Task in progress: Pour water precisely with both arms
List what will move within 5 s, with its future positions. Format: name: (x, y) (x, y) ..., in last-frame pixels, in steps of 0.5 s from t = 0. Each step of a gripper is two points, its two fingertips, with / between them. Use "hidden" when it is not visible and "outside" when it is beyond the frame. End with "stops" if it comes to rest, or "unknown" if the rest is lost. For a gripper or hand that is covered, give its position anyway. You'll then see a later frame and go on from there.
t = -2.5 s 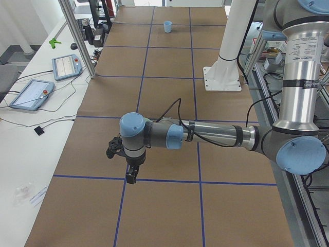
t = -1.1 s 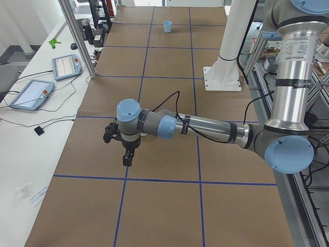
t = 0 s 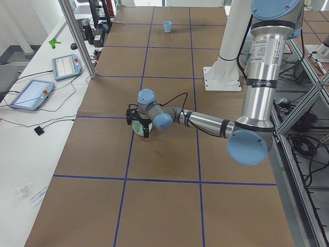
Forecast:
light green bowl: (142, 128) (142, 128) (142, 128) (140, 120) (141, 105) (147, 89) (153, 74) (157, 73) stops
robot's left gripper: (146, 137)/(145, 124) (142, 140)/(142, 128) (142, 137)/(142, 133) (144, 129)/(144, 128) (139, 108)/(138, 107) (146, 78)/(146, 77) (159, 73)/(158, 73) (160, 78)/(160, 78) (161, 78)/(160, 76) (153, 72)/(149, 64) (147, 71)/(144, 62)

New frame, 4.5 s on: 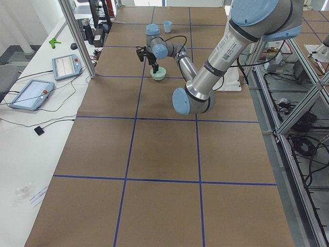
robot's left gripper: (152, 72)/(149, 64) (147, 71)/(144, 62) (147, 76)/(144, 67) (147, 76)/(144, 68) (147, 76)/(144, 67) (148, 77)/(144, 68) (148, 77)/(145, 69) (148, 79)/(145, 71) stops
robot's right gripper: outside outside (173, 2)/outside (174, 9)/(176, 4) (174, 15)/(176, 10) (175, 22)/(177, 17) (174, 27)/(175, 21) (171, 27)/(173, 21) (170, 28)/(172, 22) (170, 29)/(171, 23) (169, 30)/(171, 24)

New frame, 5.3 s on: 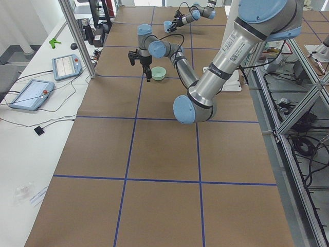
light blue cup: (168, 27) (168, 27) (168, 27) (168, 27) (167, 26) (166, 25) (164, 23) (158, 25) (153, 28) (153, 35) (156, 42)
robot's left gripper: (148, 82)/(145, 73) (149, 82)/(145, 74) (149, 82)/(146, 74) (149, 83)/(146, 74) (149, 82)/(146, 74) (149, 82)/(146, 74) (149, 82)/(146, 74) (149, 82)/(146, 74) (149, 82)/(146, 73) (146, 82)/(145, 73) (142, 94)/(144, 85)
robot's right gripper: (168, 30)/(170, 24) (168, 30)/(170, 24) (168, 31)/(170, 25) (168, 31)/(170, 26) (168, 31)/(170, 26) (167, 30)/(168, 26) (163, 27)/(164, 23) (157, 28)/(157, 23) (153, 33)/(150, 29) (154, 41)/(151, 38) (159, 50)/(154, 46)

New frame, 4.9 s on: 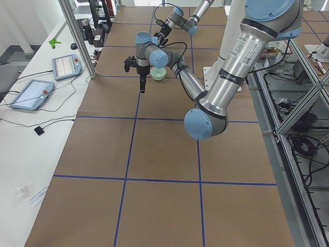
light blue cup: (155, 41) (160, 47) (162, 52) (162, 54) (162, 57) (162, 59) (161, 60) hidden hidden hidden hidden
robot's left gripper: (143, 93)/(144, 84) (139, 97)/(141, 87) (134, 102)/(138, 92) (132, 105)/(136, 95) stops
robot's right gripper: (158, 49)/(154, 45) (165, 55)/(160, 51) (170, 61)/(164, 57) (171, 60)/(164, 57) (170, 61)/(164, 58) (170, 64)/(165, 60) (172, 65)/(166, 61) stops

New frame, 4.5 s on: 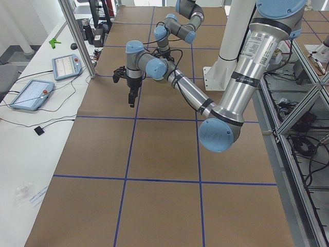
light blue cup: hidden hidden hidden hidden hidden (148, 38) (153, 26) (156, 25) (158, 28) (160, 31) (161, 34)
robot's right gripper: (173, 65)/(167, 60) (173, 64)/(167, 60) (173, 63)/(167, 59) (169, 60)/(164, 56) (158, 51)/(155, 47) (152, 42)/(150, 37) (155, 31)/(156, 26) (156, 31)/(159, 26) (158, 34)/(160, 30) (160, 38)/(162, 34) (162, 41)/(164, 36)

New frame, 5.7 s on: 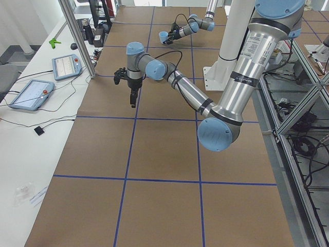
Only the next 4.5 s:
robot's left gripper: (134, 107)/(136, 97) (134, 107)/(136, 97) (134, 107)/(136, 97) (134, 107)/(136, 97) (134, 106)/(136, 96) (134, 105)/(136, 95) (139, 100)/(140, 90) (146, 85)/(146, 75) (149, 78)/(148, 67) (154, 80)/(152, 70)
robot's right gripper: (164, 43)/(165, 38) (164, 43)/(166, 37) (165, 43)/(166, 37) (166, 42)/(167, 36) (169, 40)/(169, 34) (171, 35)/(171, 29) (170, 29)/(170, 23) (164, 21)/(164, 15) (161, 11)/(160, 6) (159, 3)/outside

